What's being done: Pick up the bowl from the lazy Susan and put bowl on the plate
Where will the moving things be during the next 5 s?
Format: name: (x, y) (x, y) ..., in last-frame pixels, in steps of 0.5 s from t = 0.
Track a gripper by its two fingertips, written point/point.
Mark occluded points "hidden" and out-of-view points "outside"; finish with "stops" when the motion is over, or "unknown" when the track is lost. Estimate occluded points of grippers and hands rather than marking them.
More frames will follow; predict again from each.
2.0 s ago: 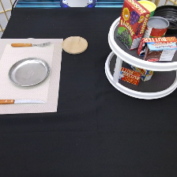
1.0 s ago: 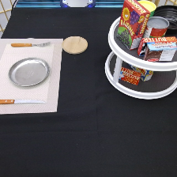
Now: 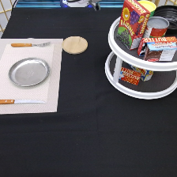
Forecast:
black bowl: (170, 18) (170, 18) (170, 18) (170, 18) (167, 17) (160, 15) (153, 15) (150, 14) stops
red raisins box: (133, 24) (133, 24) (133, 24) (133, 25) (136, 28) (144, 33) (154, 35) (158, 36) stops
green canister with yellow lid: (143, 18) (143, 18) (143, 18) (143, 18) (142, 20) (143, 24) (146, 27) (147, 28) stops
gripper: (100, 8)/outside (106, 17)/(124, 5) (106, 27)/(122, 17) (106, 33)/(123, 24) (106, 40)/(123, 31) (106, 48)/(124, 39) (109, 55)/(127, 47) (107, 47)/(125, 37) (103, 34)/(121, 23) (103, 29)/(120, 19) (106, 32)/(124, 22)

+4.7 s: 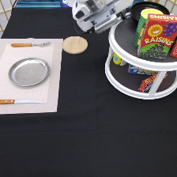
black bowl: (150, 14) (150, 15) (147, 15) (142, 17) (135, 21) (135, 22) (134, 22) stops
red raisins box: (158, 36) (159, 36) (163, 36) (170, 37) (175, 34) (175, 33) (175, 32) stops
green canister with yellow lid: (147, 28) (147, 29) (149, 30) (153, 31) (162, 33) (163, 32) (164, 32) stops
gripper: (105, 30)/(123, 19) (106, 34)/(123, 24) (107, 36)/(124, 26) (108, 43)/(125, 33) (109, 51)/(128, 42) (111, 54)/(131, 46) (103, 45)/(123, 33) (101, 26)/(124, 10) (97, 9)/outside (100, 6)/outside (107, 12)/(130, 3)

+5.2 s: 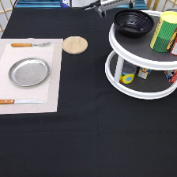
black bowl: (134, 23) (134, 23) (134, 23) (134, 24) (134, 20) (129, 11) (108, 15) (86, 16) (69, 20) (53, 28) (38, 36)
gripper: (106, 15)/(129, 8) (104, 22)/(125, 18) (107, 23)/(127, 19) (114, 24)/(120, 23) (117, 18)/(117, 18) (110, 5)/(110, 5) (91, 11)/(91, 11) (70, 11)/(70, 11) (57, 13)/(57, 13) (51, 19)/(51, 19) (43, 28)/(43, 28)

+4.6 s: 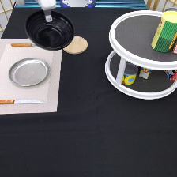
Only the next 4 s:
black bowl: (50, 30) (35, 37) (19, 45) (18, 58) (24, 66) (25, 66) (29, 66) (30, 67) (30, 67)
gripper: (49, 21)/(49, 21) (41, 29)/(41, 29) (29, 35)/(29, 35) (27, 47)/(27, 47) (33, 56)/(33, 56) (34, 57)/(34, 57) (40, 58)/(39, 59) (44, 55)/(38, 65) (40, 44)/(33, 57)

